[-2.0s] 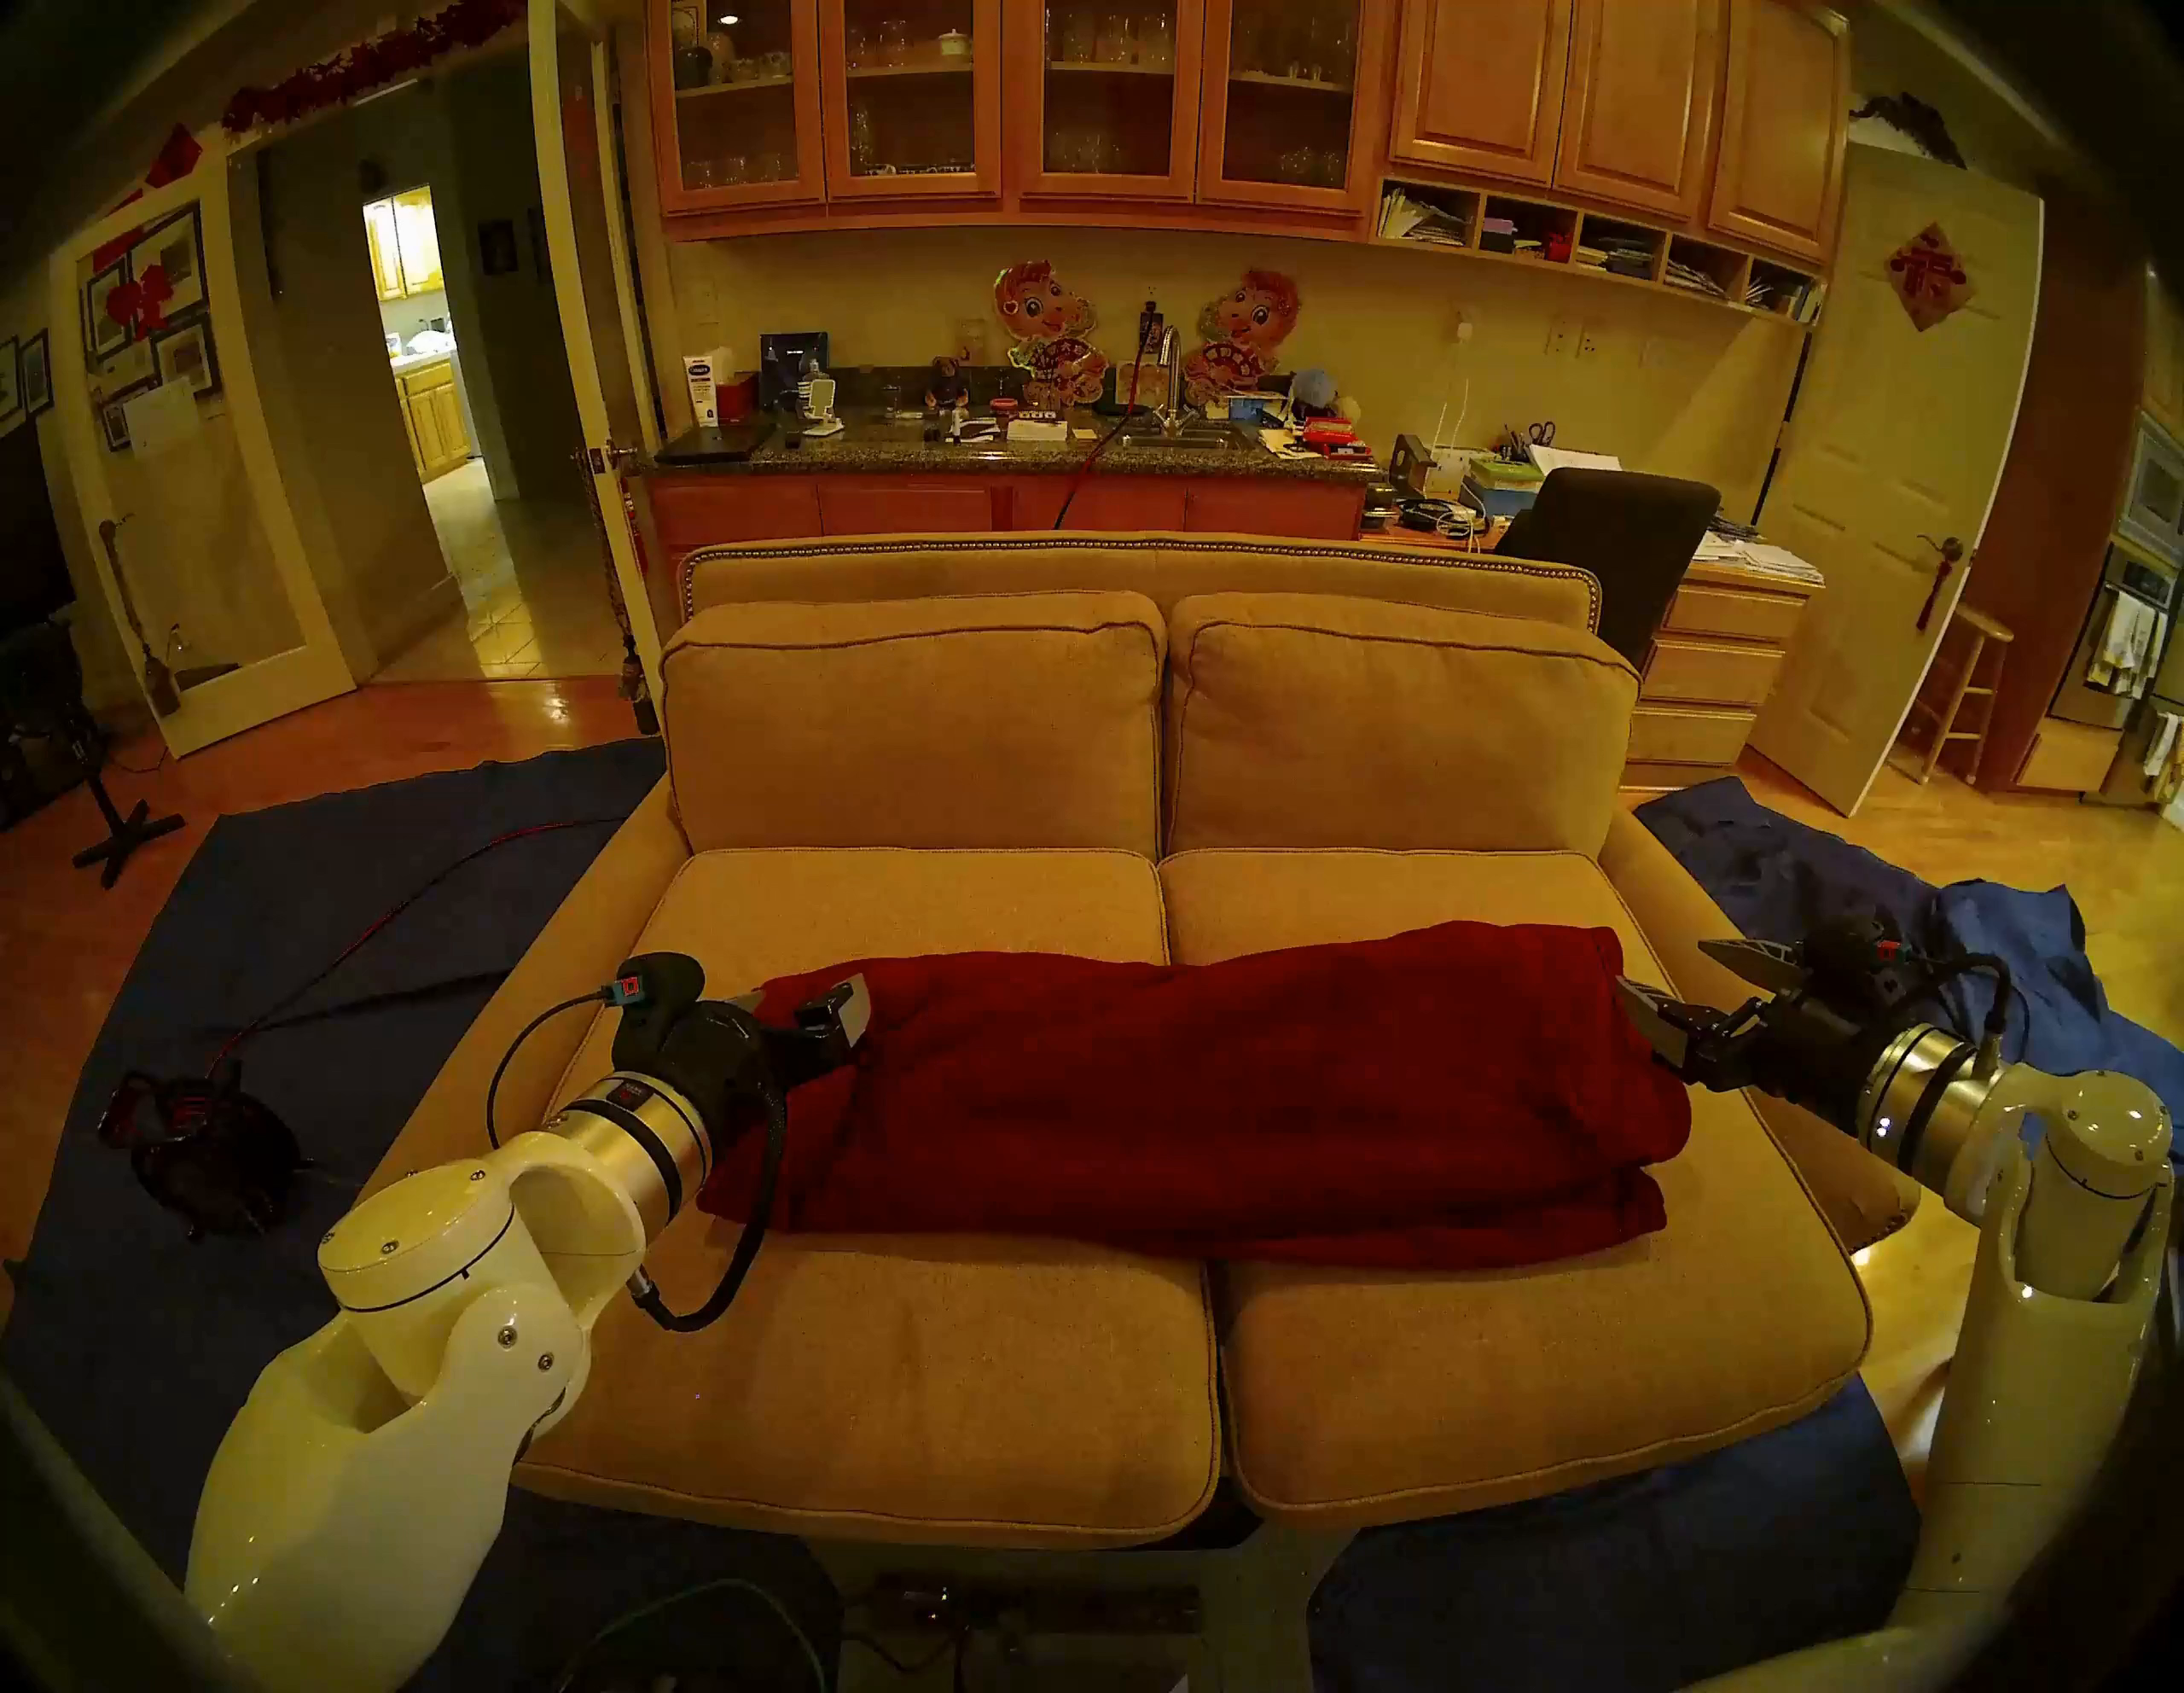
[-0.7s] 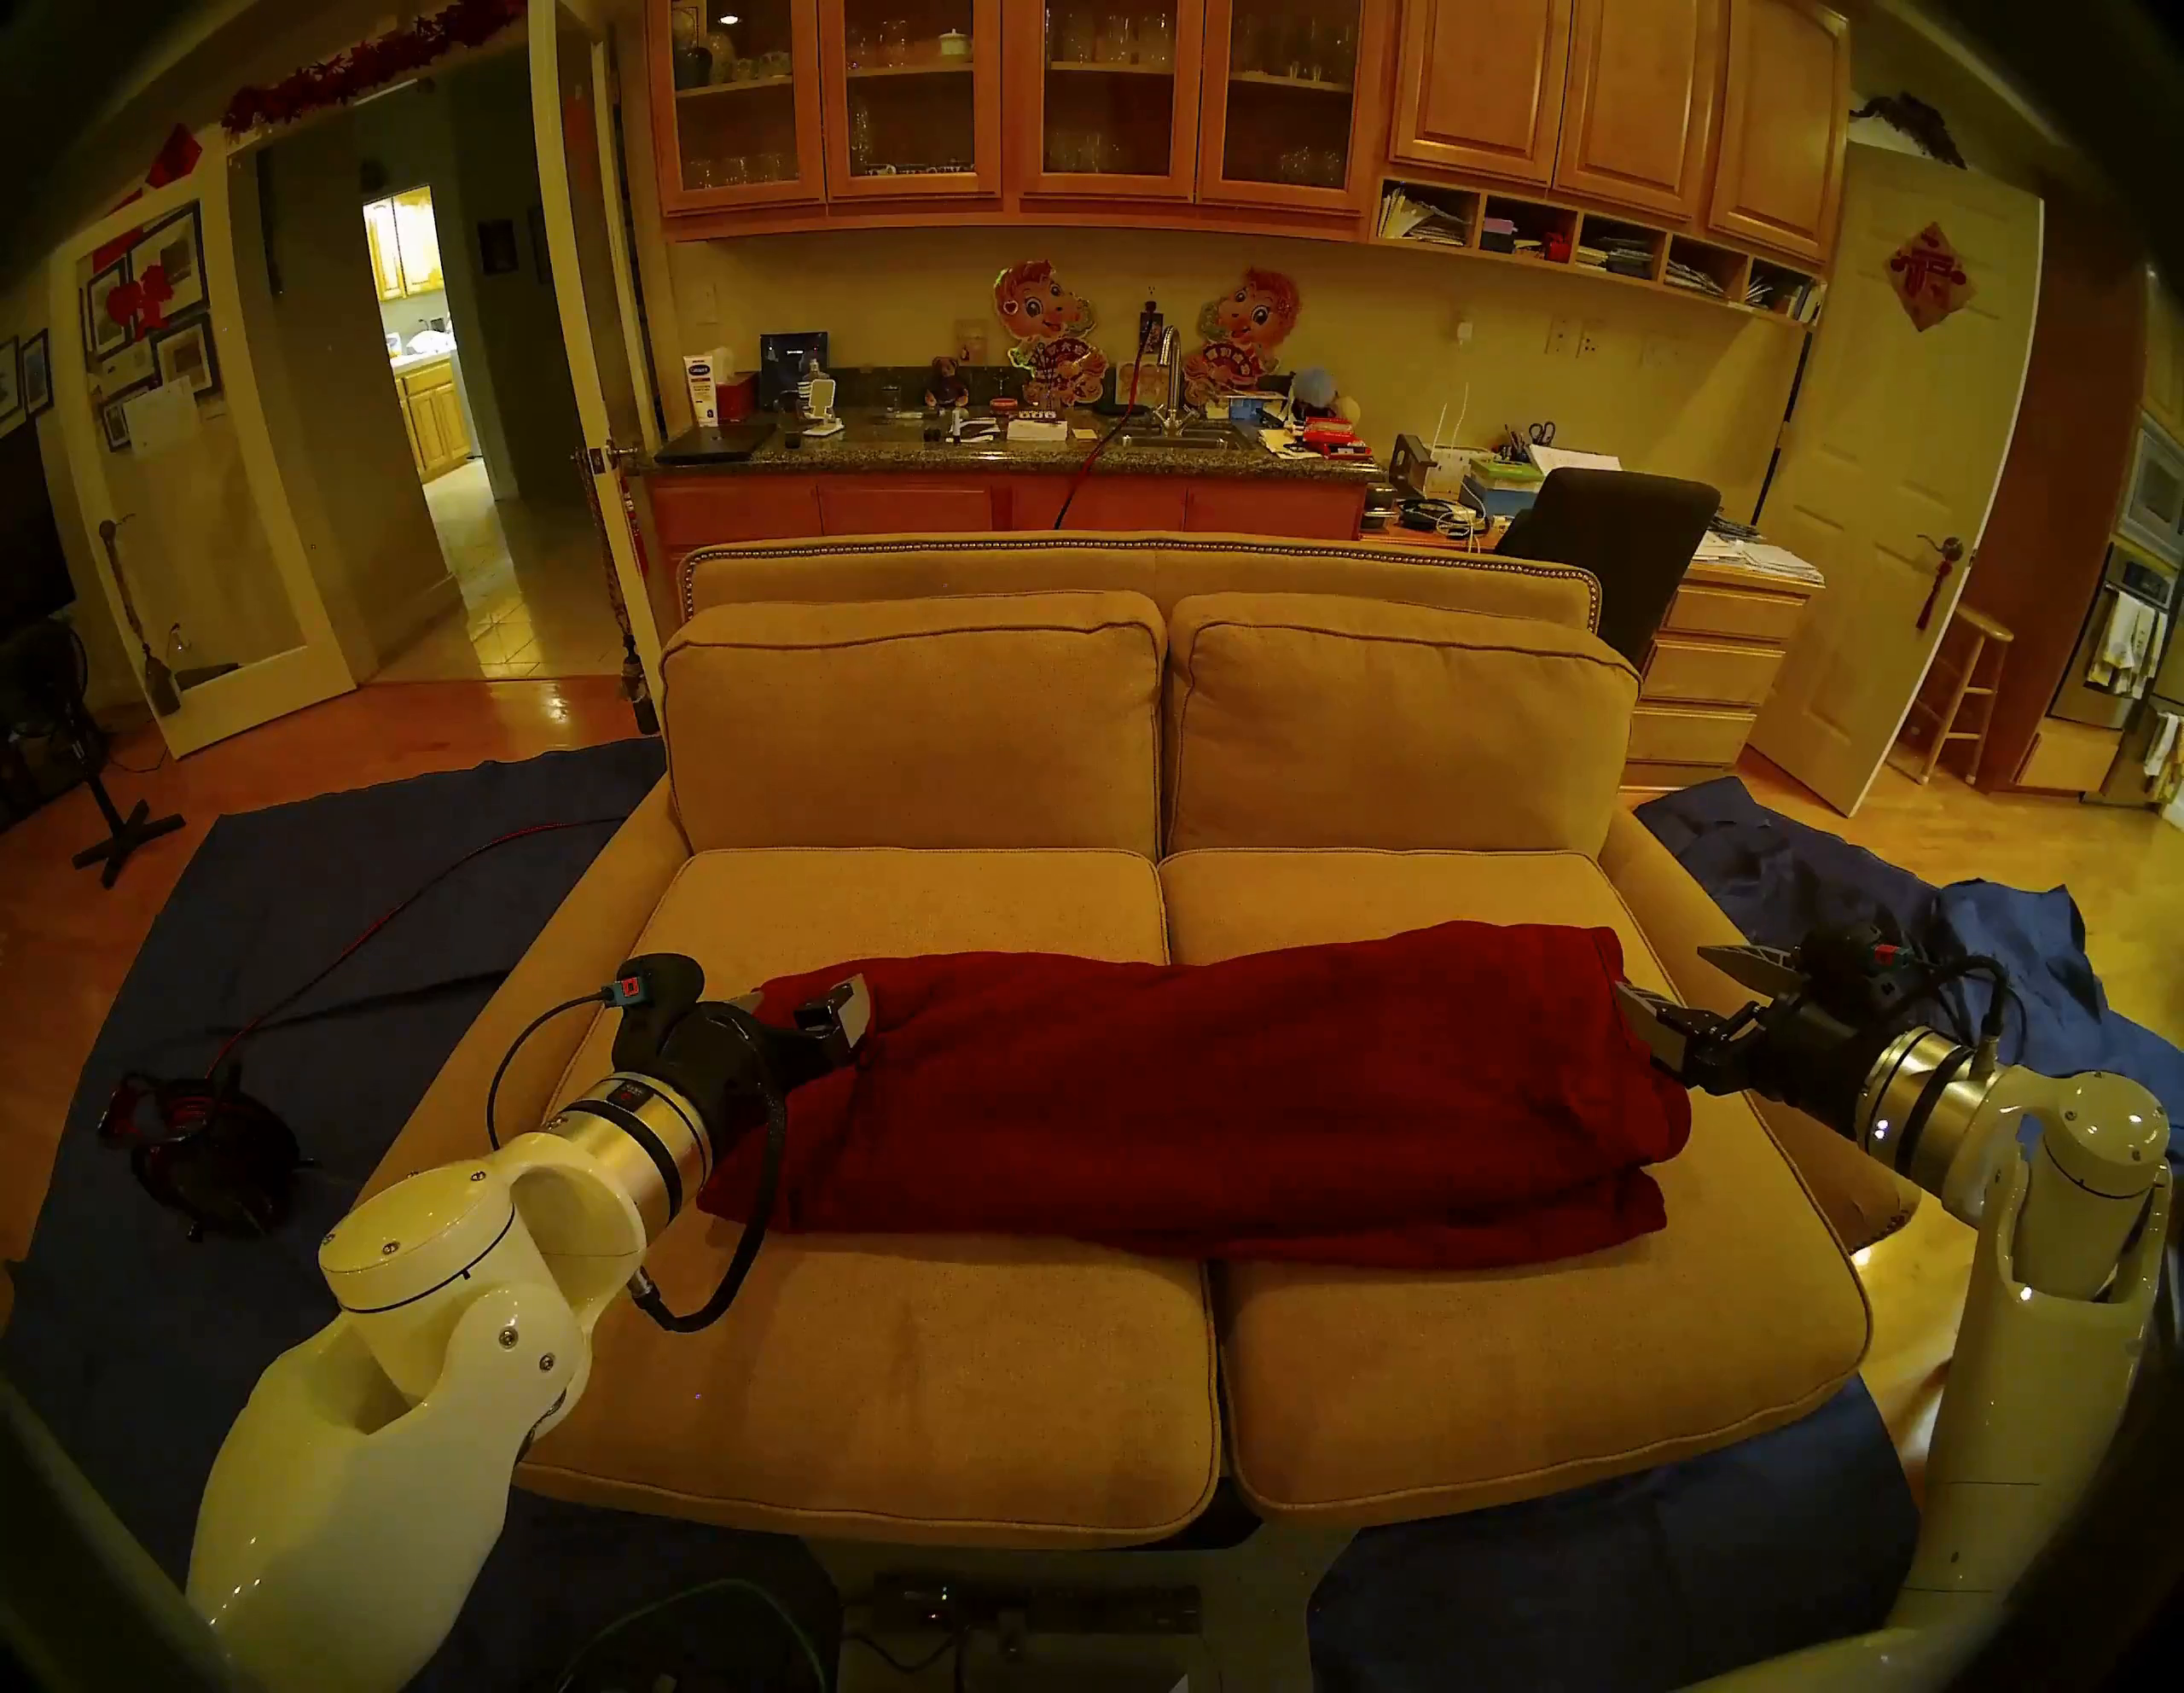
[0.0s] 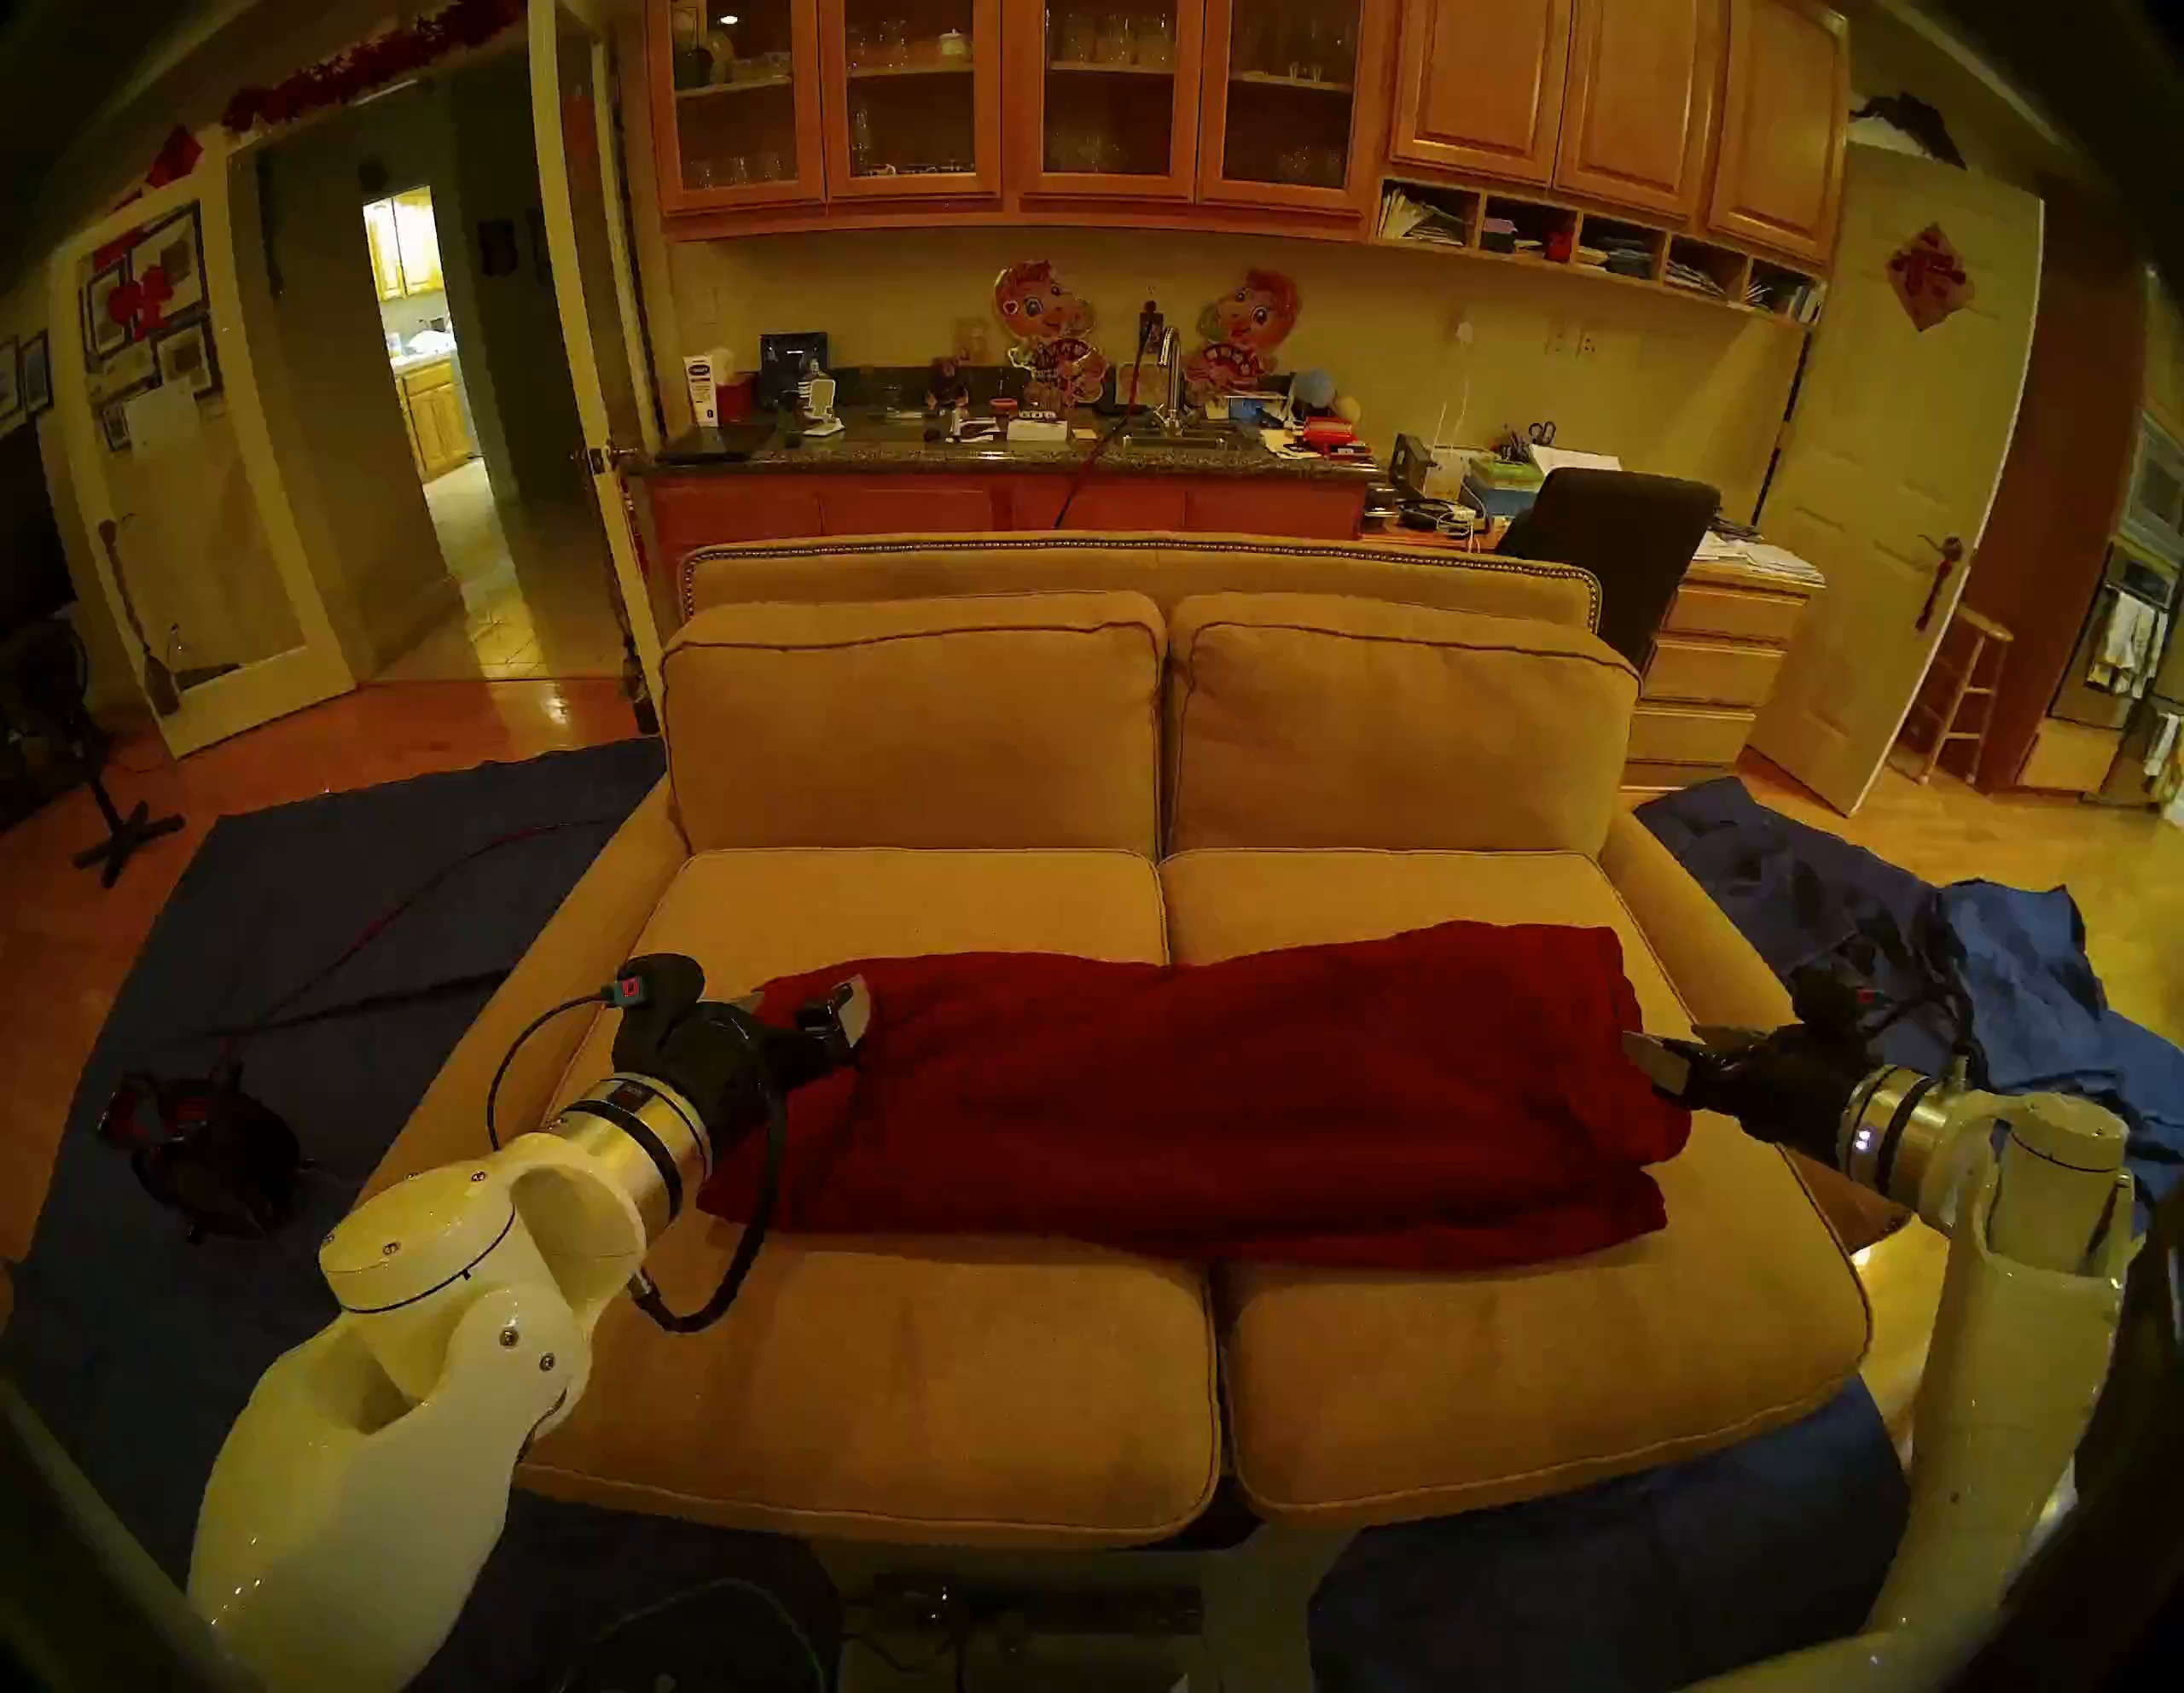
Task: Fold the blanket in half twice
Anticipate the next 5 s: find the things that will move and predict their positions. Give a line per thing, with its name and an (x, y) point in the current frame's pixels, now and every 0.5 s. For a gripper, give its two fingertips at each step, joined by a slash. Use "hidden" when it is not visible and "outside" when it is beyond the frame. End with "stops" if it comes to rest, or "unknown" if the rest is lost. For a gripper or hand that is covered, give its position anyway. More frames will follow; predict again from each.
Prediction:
robot's right gripper: (1735, 1051)/(1667, 1057) (1740, 1080)/(1674, 1079) (1718, 1126)/(1655, 1122) (1721, 1143)/(1658, 1138) (1666, 1174)/(1608, 1167) (1654, 1181)/(1597, 1172) (1624, 1170)/(1610, 1168) (1683, 1104)/(1674, 1102) (1713, 1094)/(1704, 1092) (1678, 1151)/(1669, 1150) (1700, 1170)/(1639, 1165)

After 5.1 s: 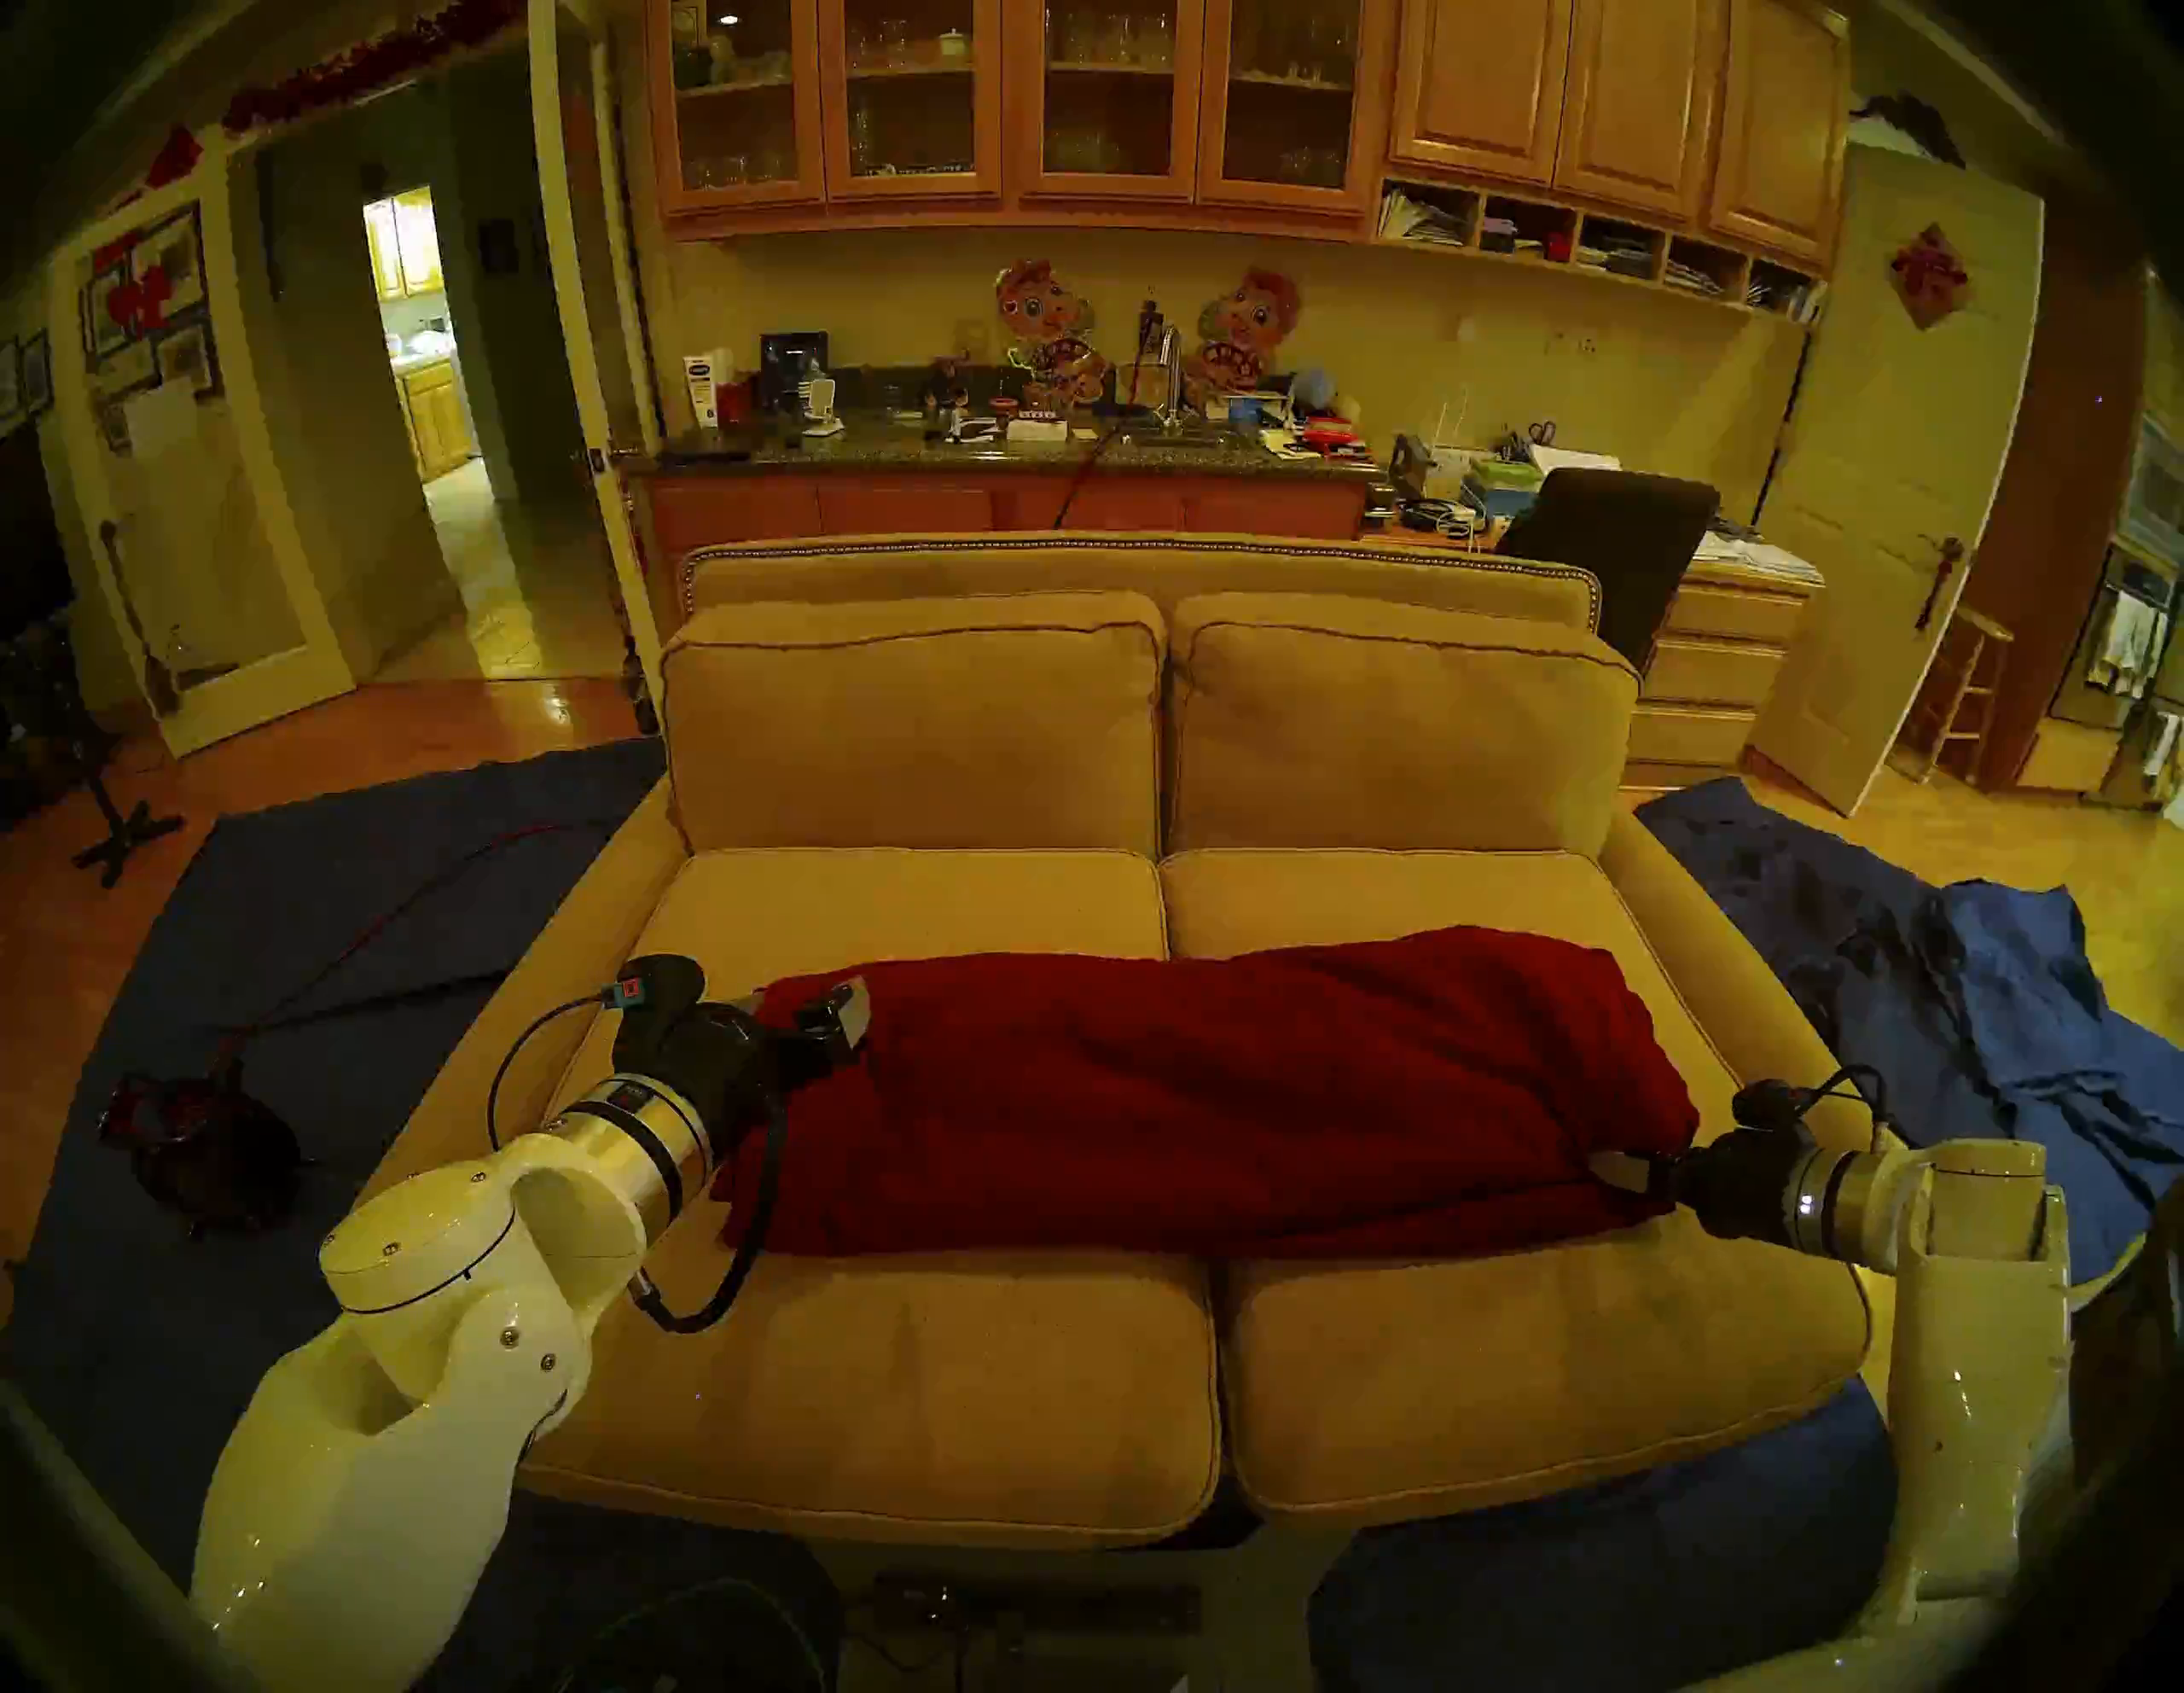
dark red blanket: (1215, 1096) (1215, 1096) (1213, 1096) (1211, 1096) (1210, 1096) (1211, 1096) (1228, 1097) (1280, 1106) (1340, 1117) (1387, 1125) (1405, 1130)
robot's right gripper: (1689, 1178)/(1629, 1173) (1660, 1187)/(1603, 1179) (1637, 1180)/(1583, 1166) (1614, 1153)/(1557, 1140) (1636, 1145)/(1575, 1127) (1599, 1134)/(1591, 1132) (1650, 1108)/(1642, 1105) (1736, 1099)/(1729, 1097) (1799, 1108)/(1792, 1106) (1879, 1095)/(1872, 1092) (1872, 1038)/(1865, 1037)

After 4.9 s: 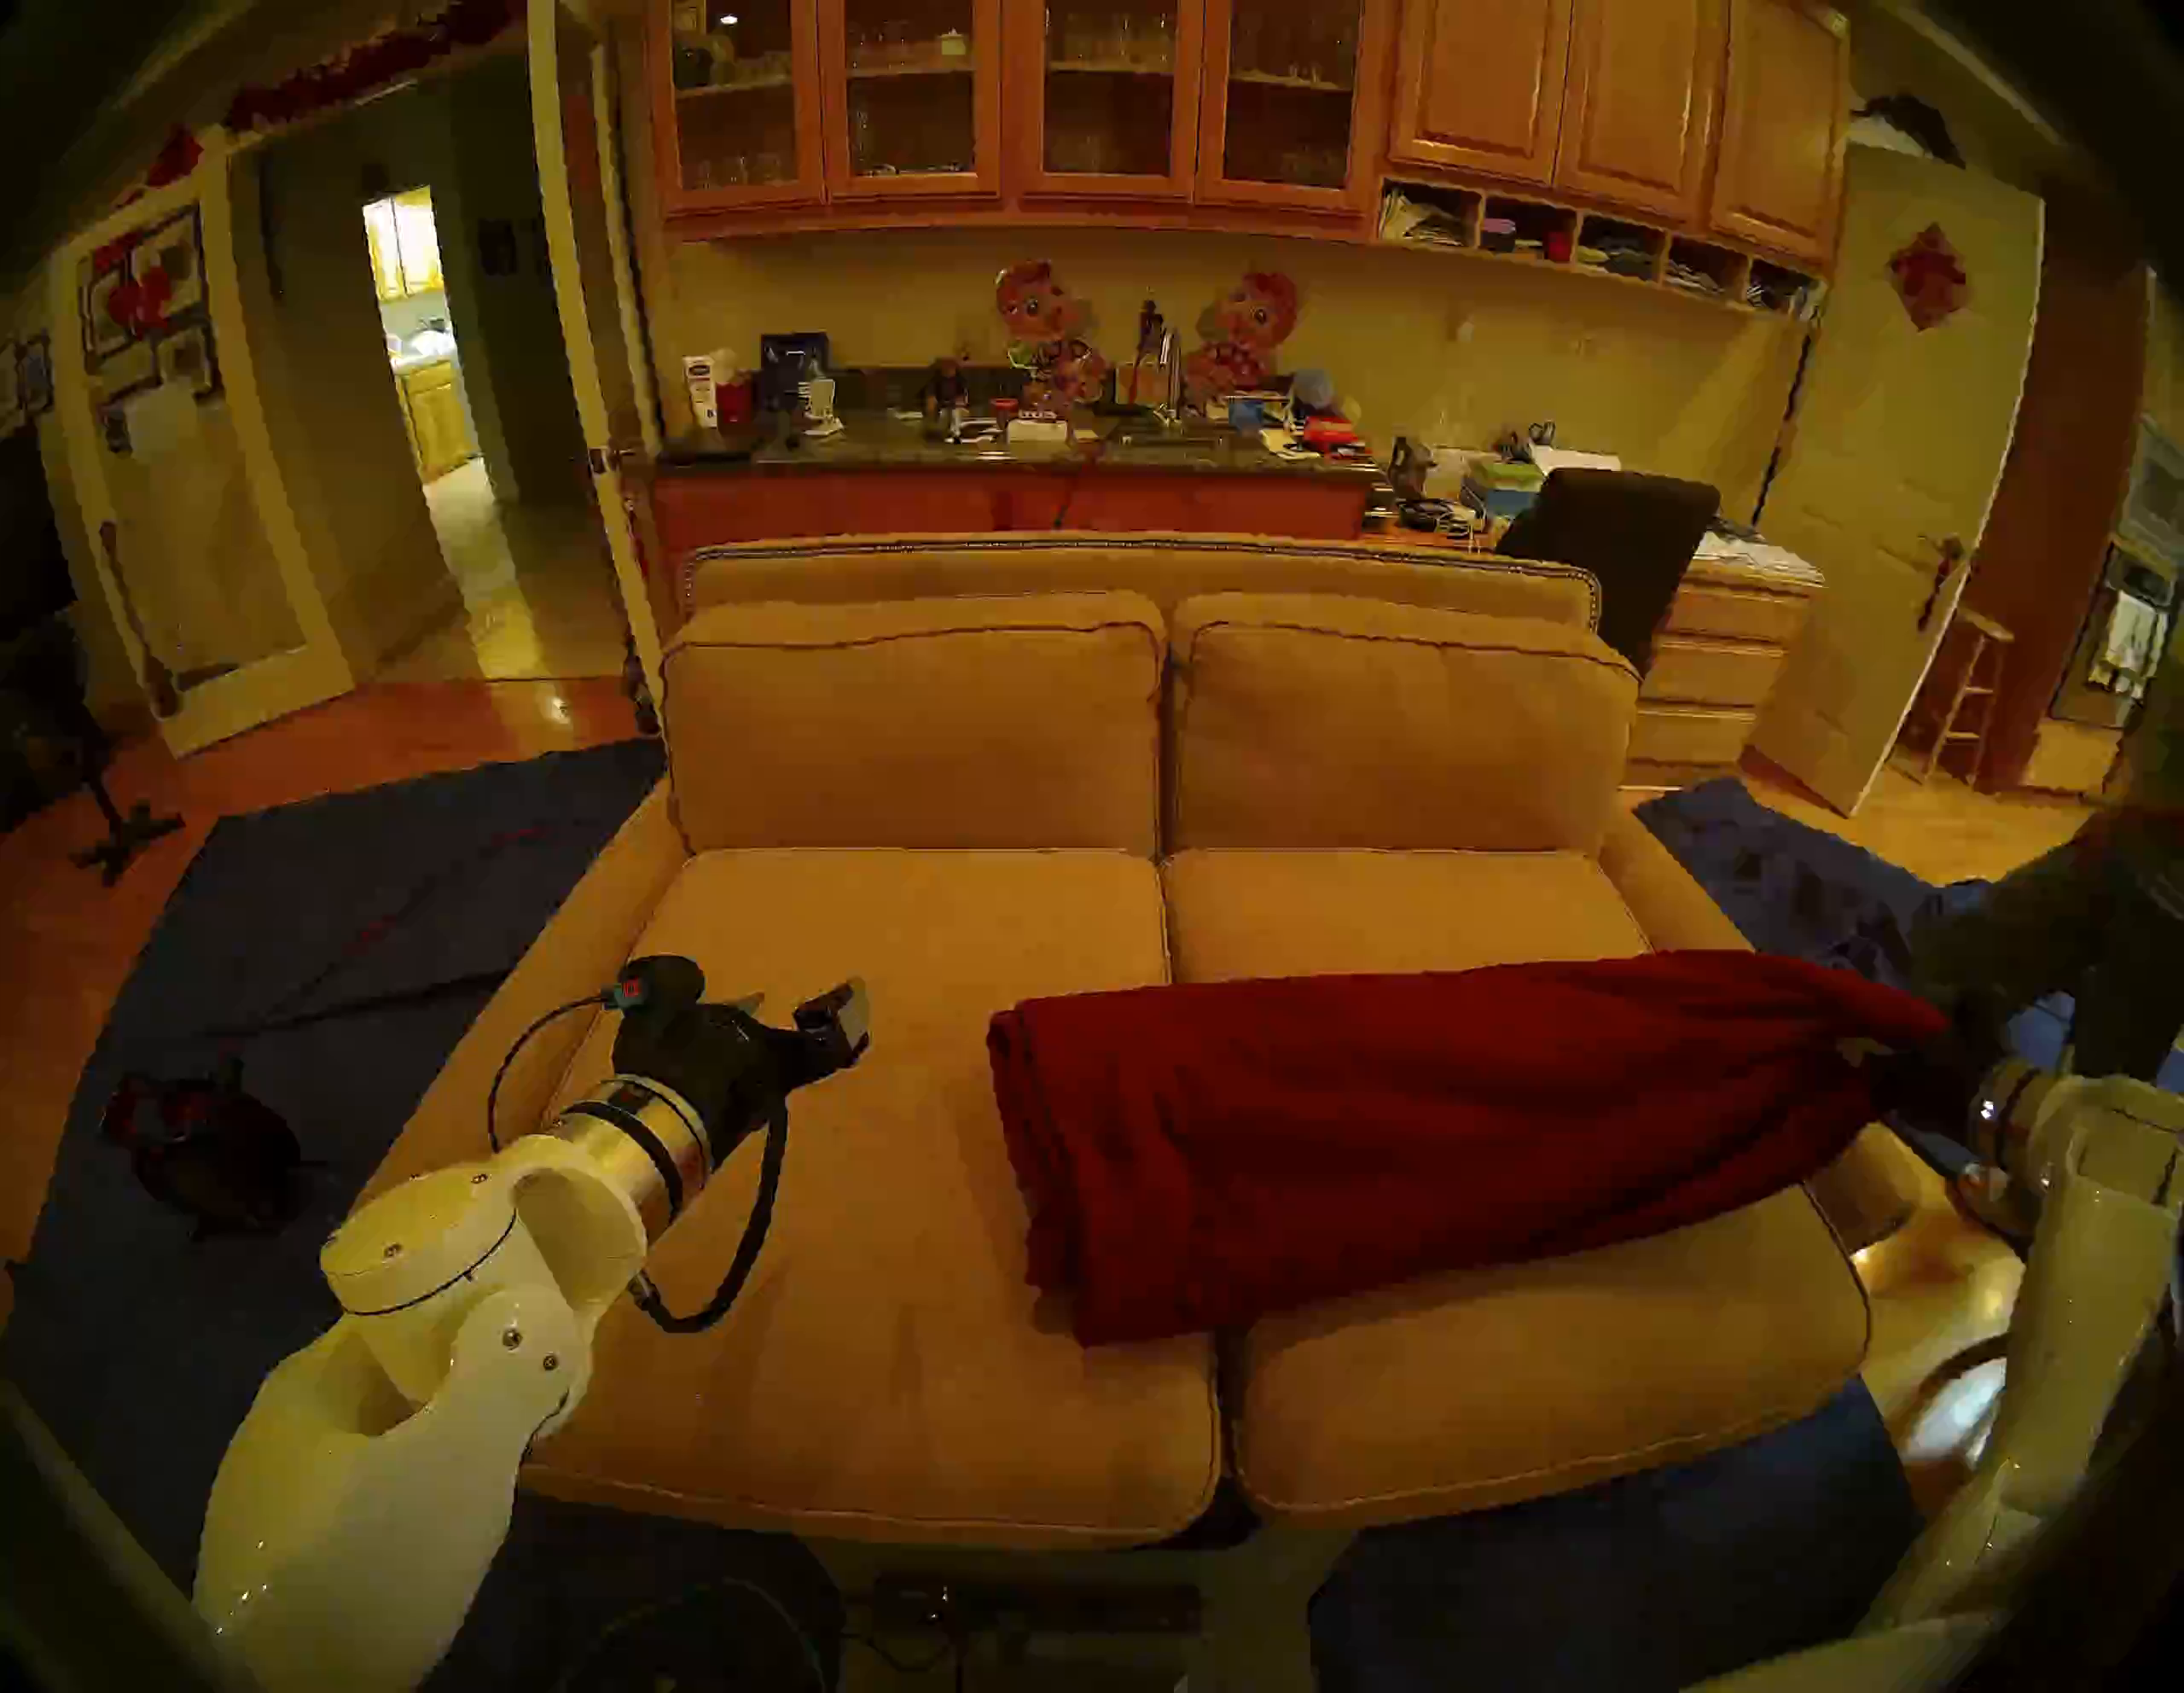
dark red blanket: (1409, 1130) (1389, 1130) (1372, 1130) (1344, 1123) (1324, 1116) (1310, 1111) (1289, 1102) (1267, 1100) stops
robot's right gripper: (1888, 1058)/(1881, 1056) (1797, 1003)/(1790, 1003) (1716, 1006)/(1709, 1007) (1625, 986)/(1620, 987) (1505, 1014)/(1499, 1017) (1409, 1048)/(1404, 1053) (1300, 1085)/(1295, 1090) (1218, 1138)/(1213, 1145) (1181, 1126)/(1131, 1190) (1164, 1037)/(1097, 1116) (1302, 939)/(1231, 1000)

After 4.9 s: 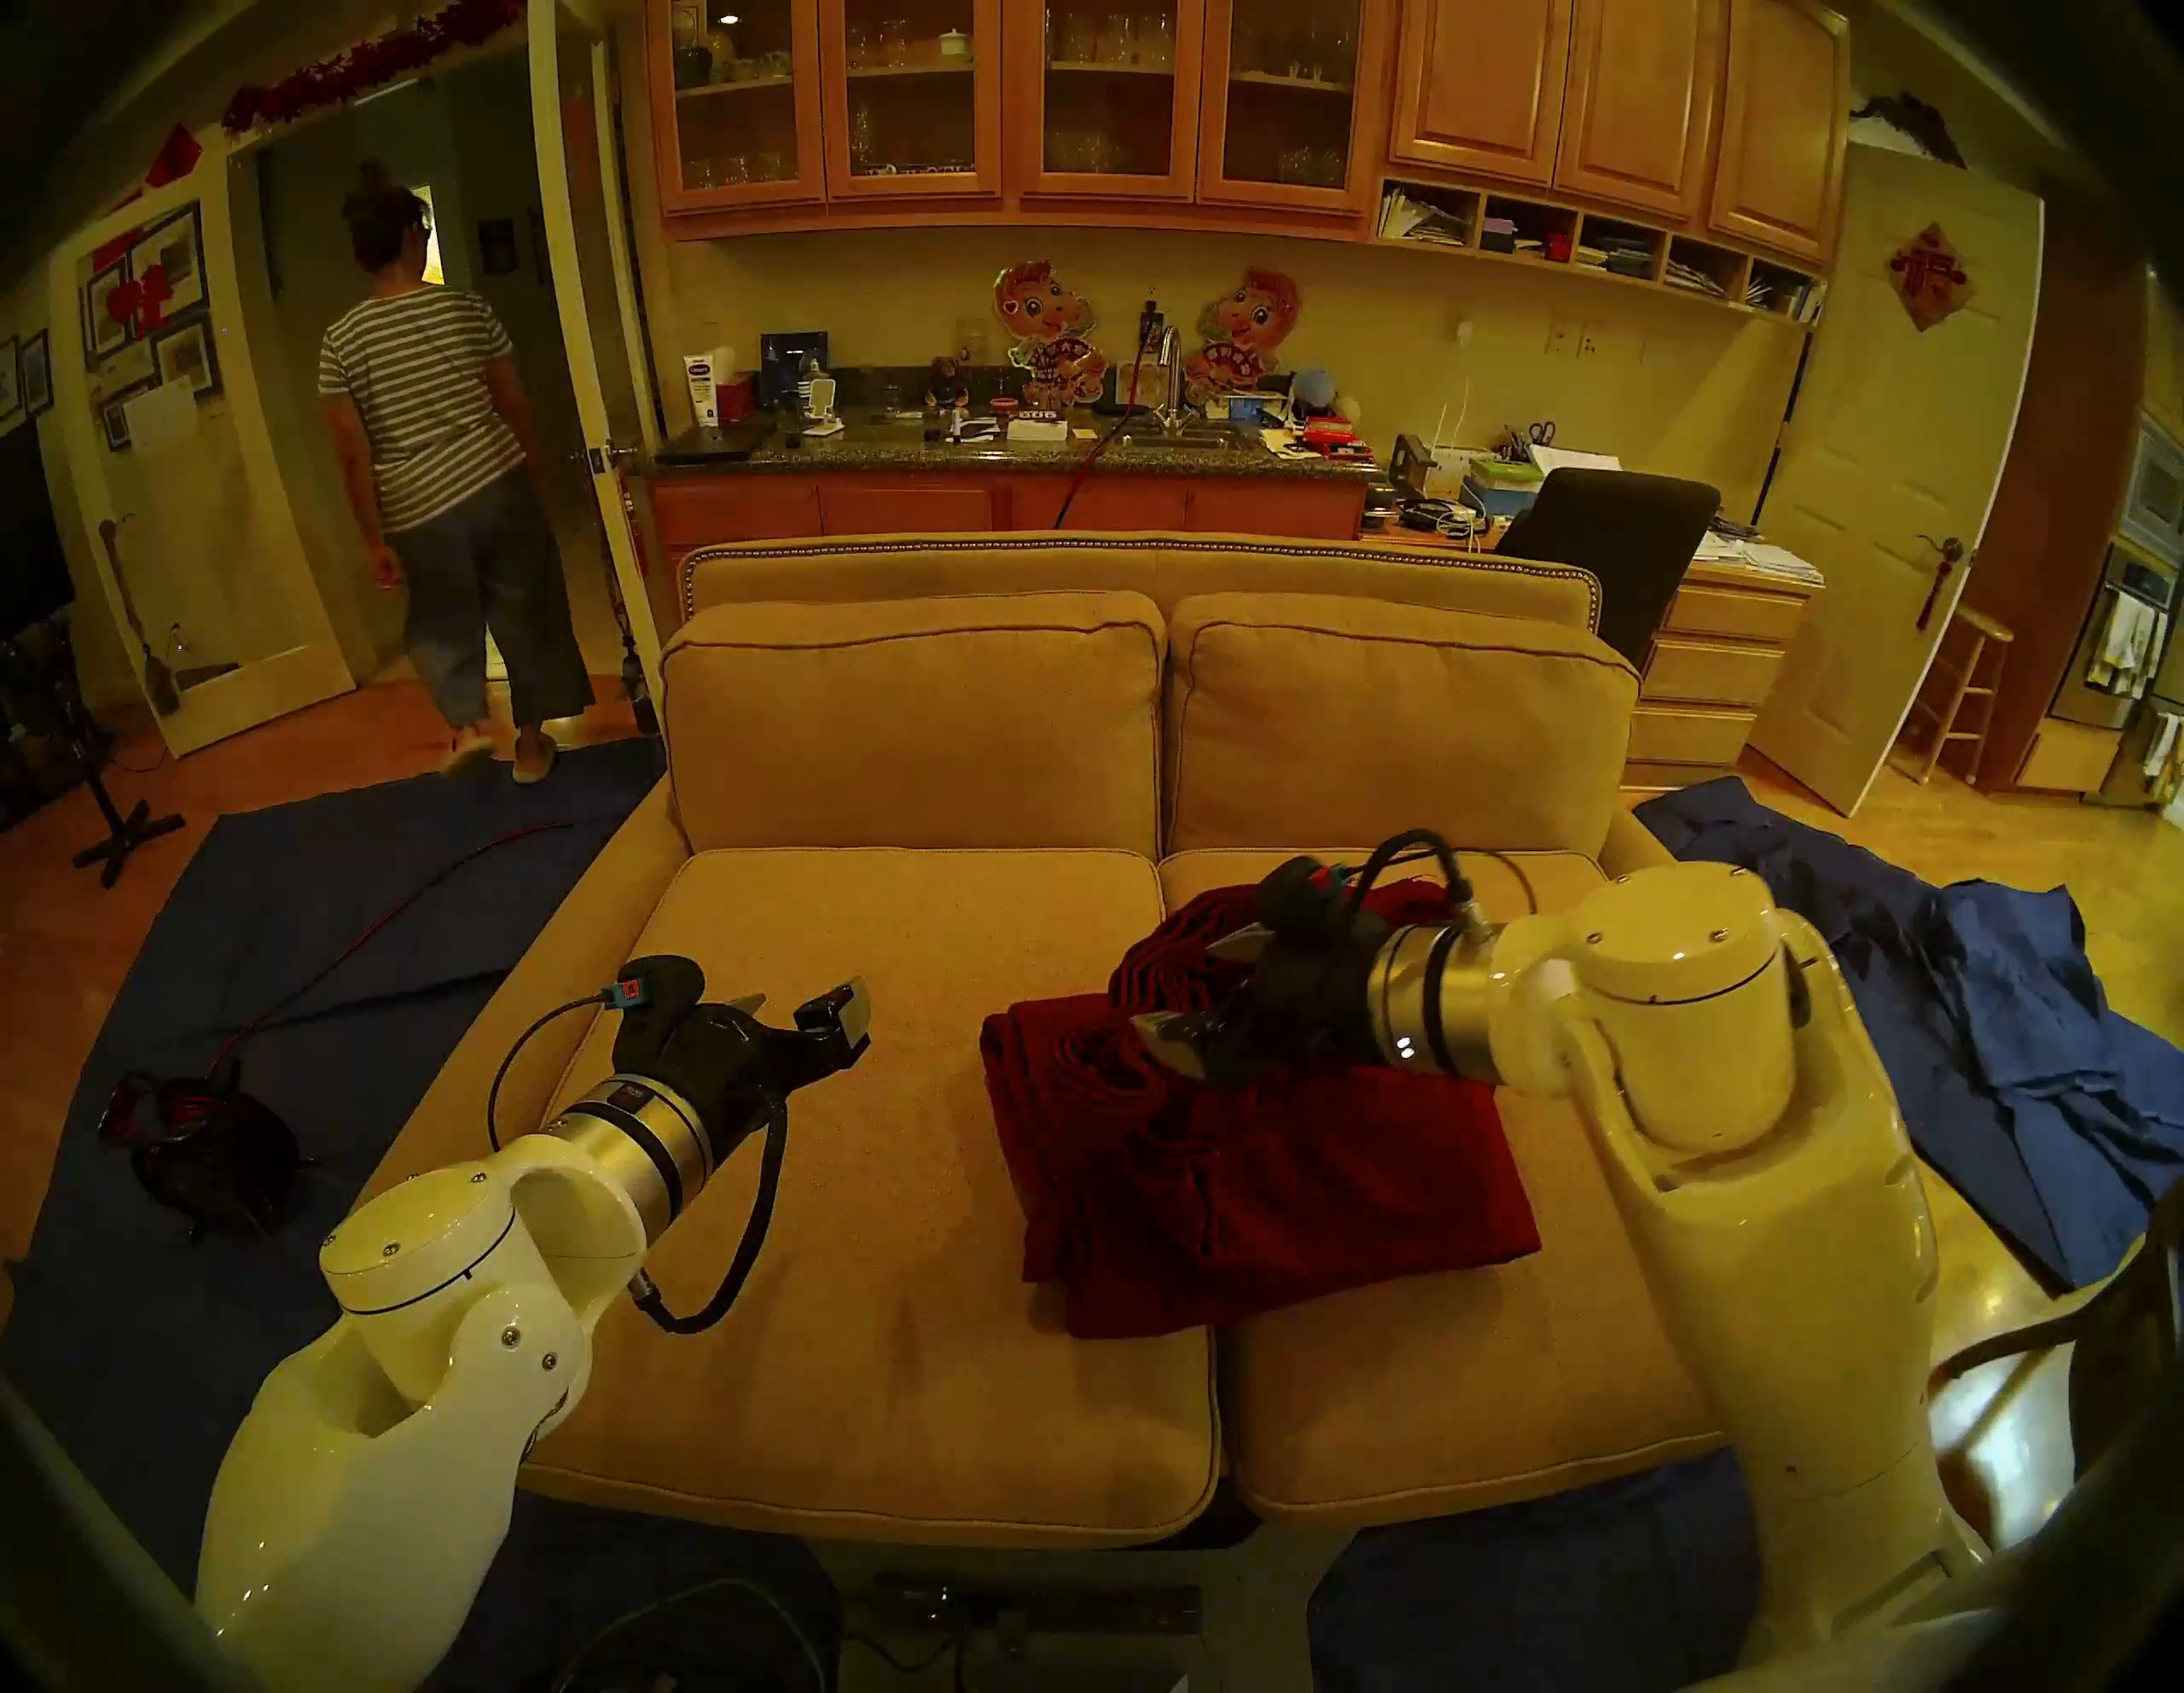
robot's right gripper: (1259, 953)/(1189, 1020) (1392, 888)/(1322, 944) (1387, 862)/(1324, 936) (1369, 888)/(1314, 972) (1377, 887)/(1324, 970) (1374, 885)/(1324, 962) (1340, 907)/(1339, 909) (1315, 842)/(1313, 844) (1206, 843)/(1204, 845) (1127, 859)/(1125, 861) (1144, 997)/(1142, 999)

